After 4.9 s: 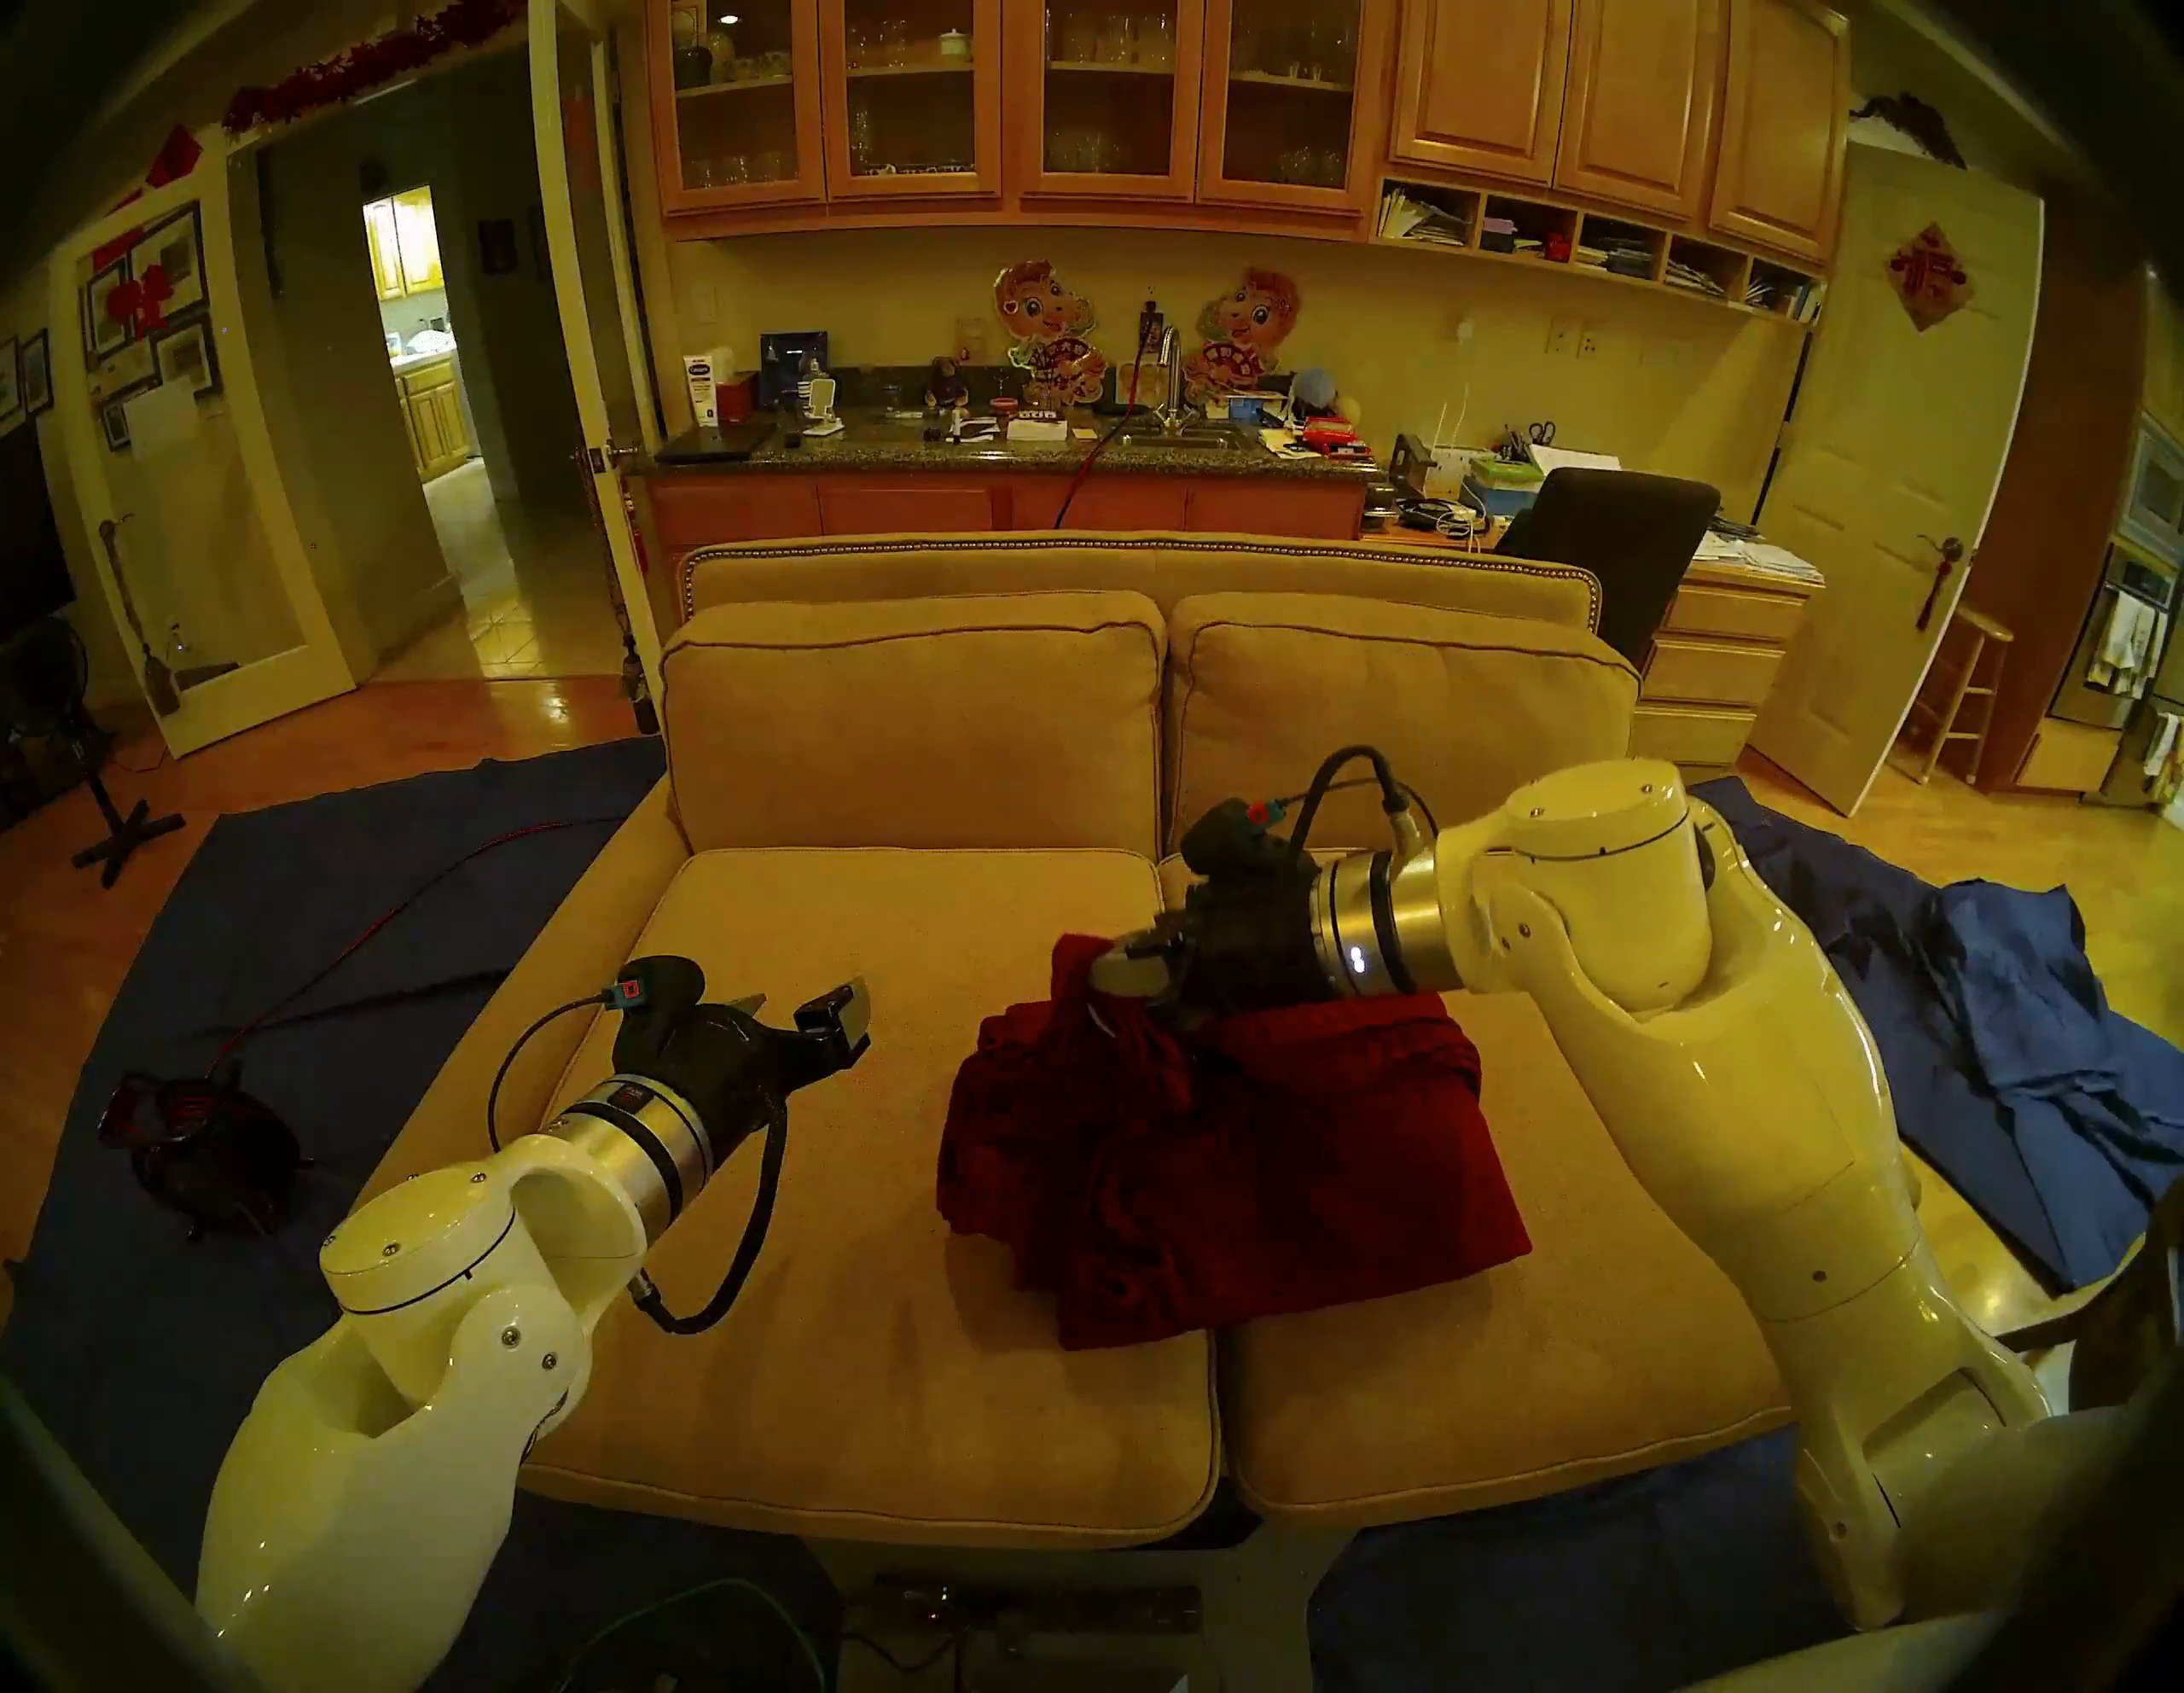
robot's left gripper: (732, 1020)/(832, 1005) (732, 1020)/(832, 1005) (732, 1020)/(832, 1005) (732, 1020)/(832, 1005) (731, 1020)/(832, 1005) (732, 1020)/(832, 1005) (732, 1020)/(832, 1005) (732, 1020)/(832, 1005) (733, 1018)/(833, 1004) (692, 1071)/(782, 1081) (777, 1089)/(854, 1114)
robot's right gripper: (1135, 972)/(1134, 973) (1177, 1099)/(1176, 1101) (1184, 1140)/(1183, 1142) (1234, 1046)/(1215, 1094) (1328, 932)/(1293, 1000) (1524, 862)/(1461, 910) (1645, 845)/(1569, 877) (1727, 848)/(1641, 879) (1726, 879)/(1640, 912) stops

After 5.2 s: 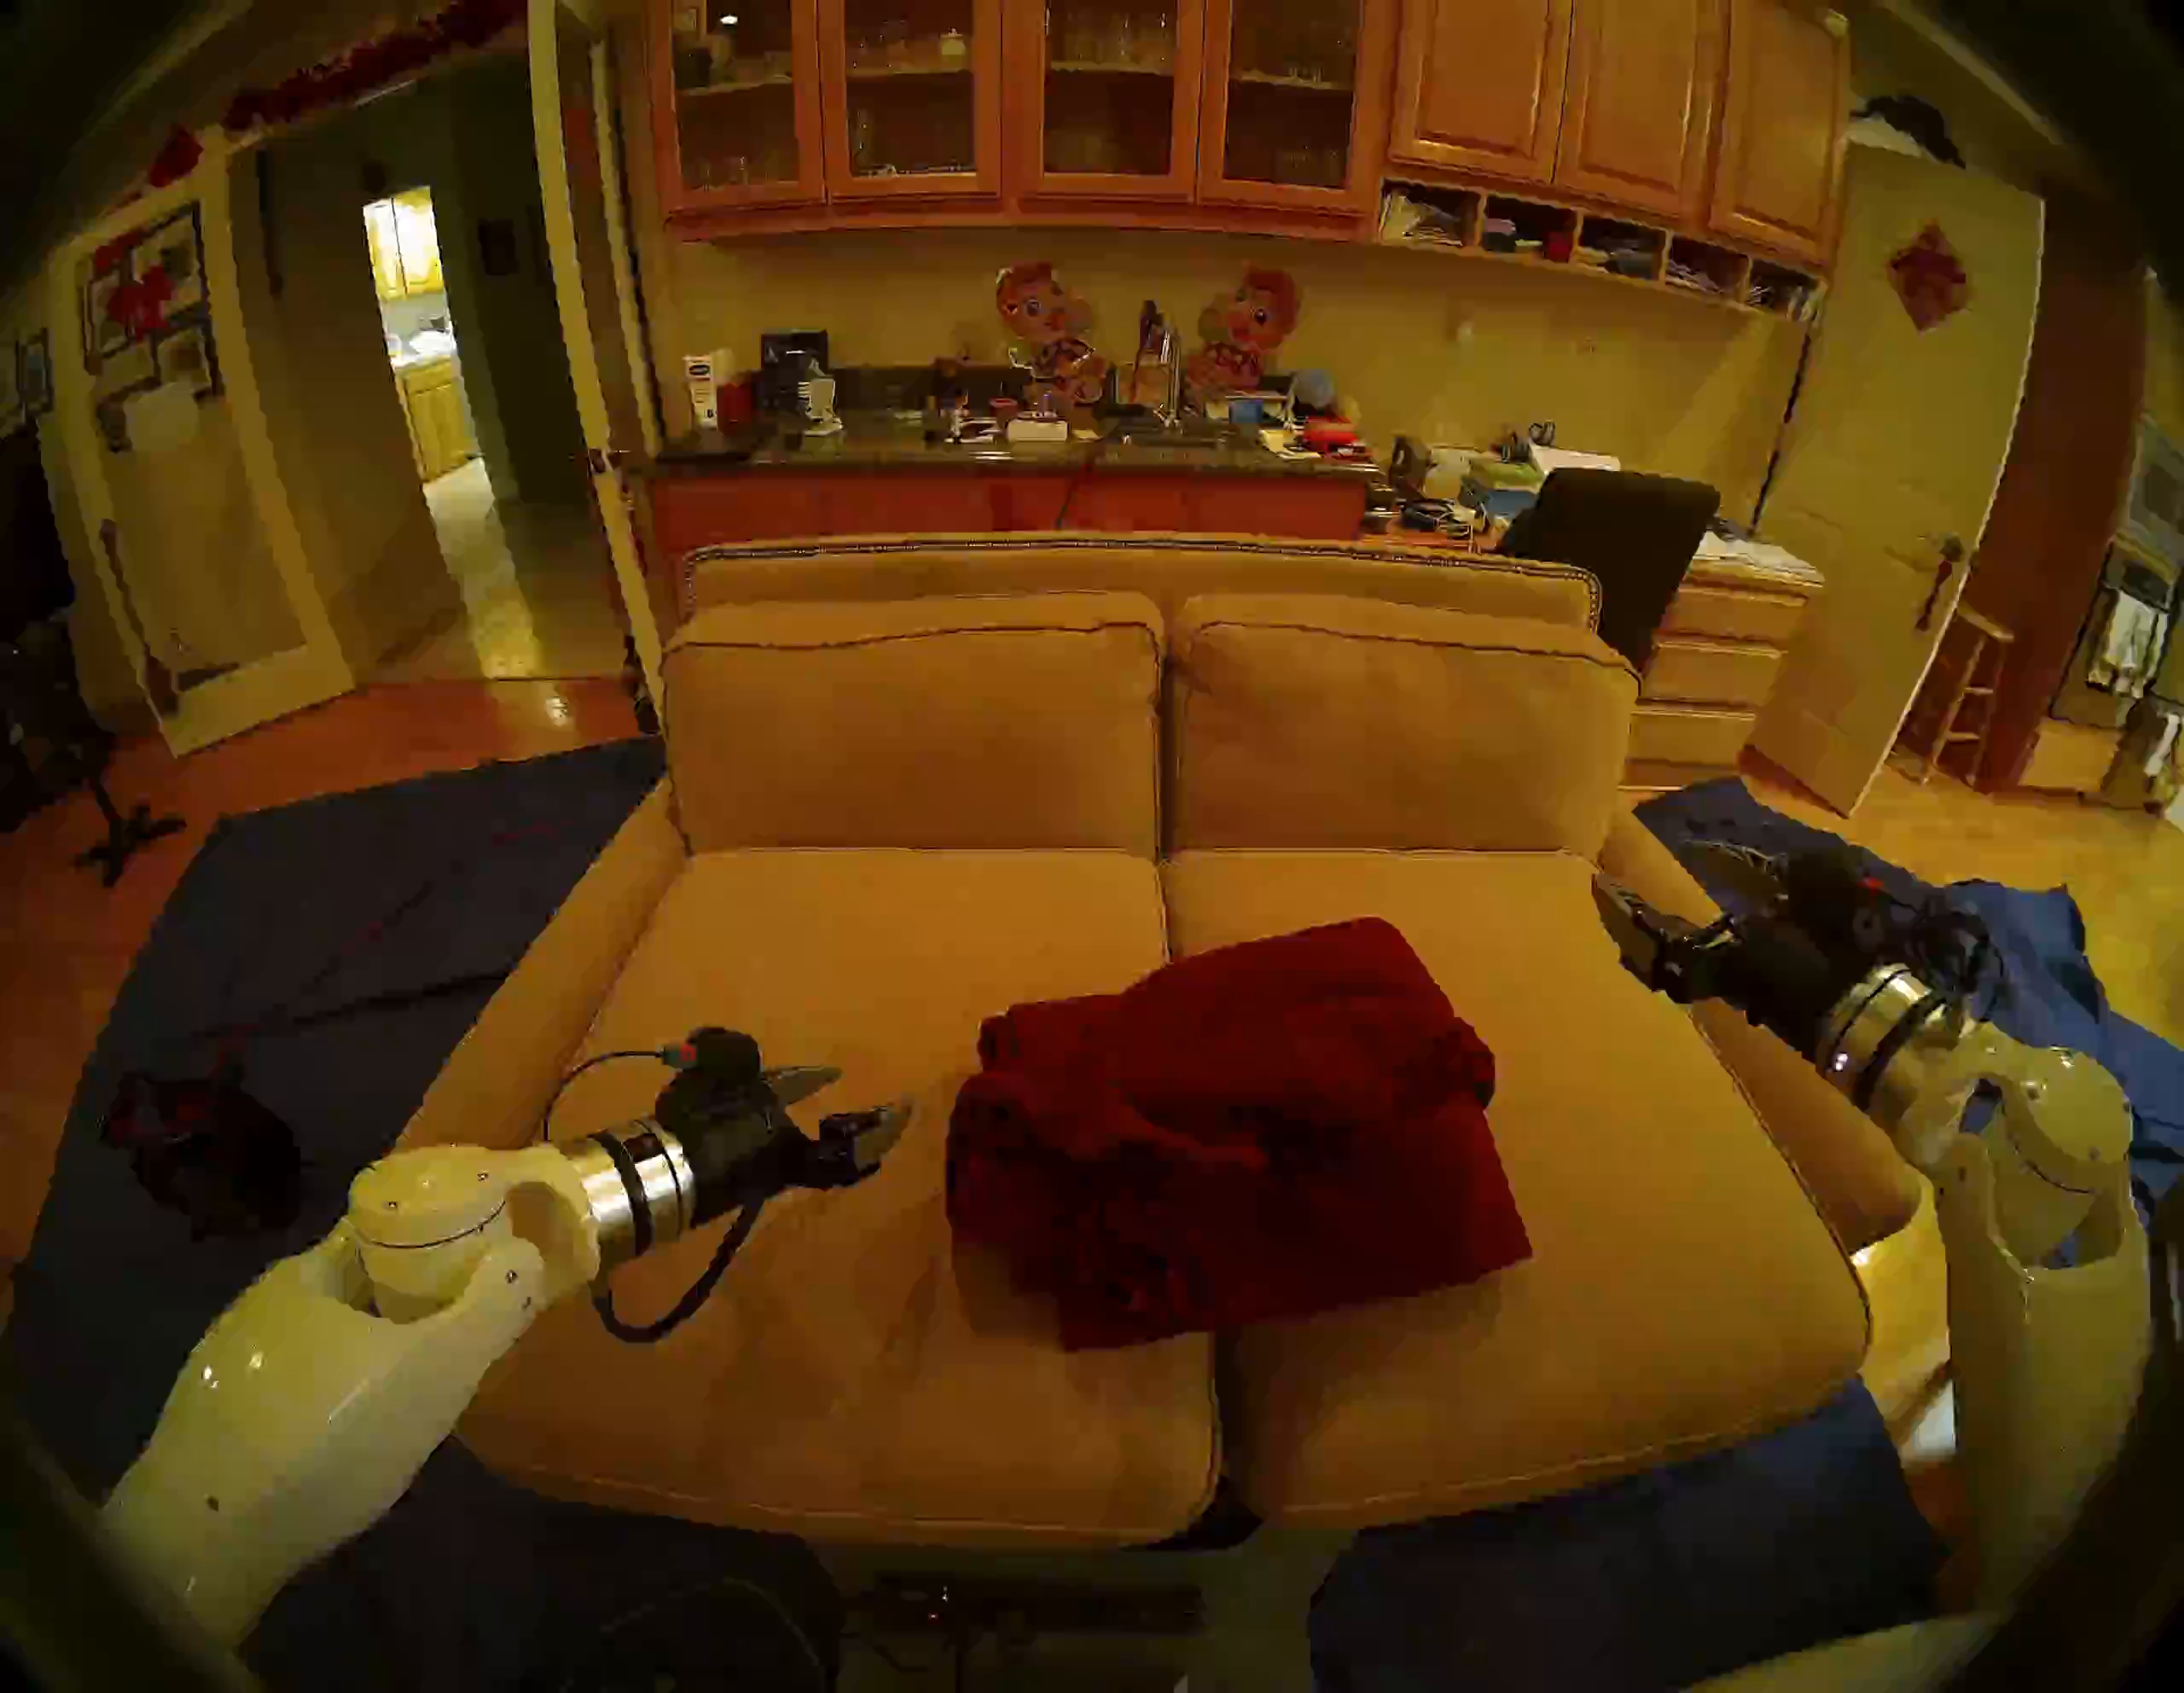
robot's left gripper: (798, 1085)/(869, 1117) (855, 1079)/(901, 1110) (895, 1075)/(946, 1131) (898, 1110)/(945, 1173) (931, 1099)/(984, 1165) (941, 1047)/(1000, 1106) (975, 1080)/(1015, 1123) (1003, 994)/(1008, 999) (1016, 939)/(1021, 944) (1025, 946)/(1030, 950) (958, 889)/(1024, 941)

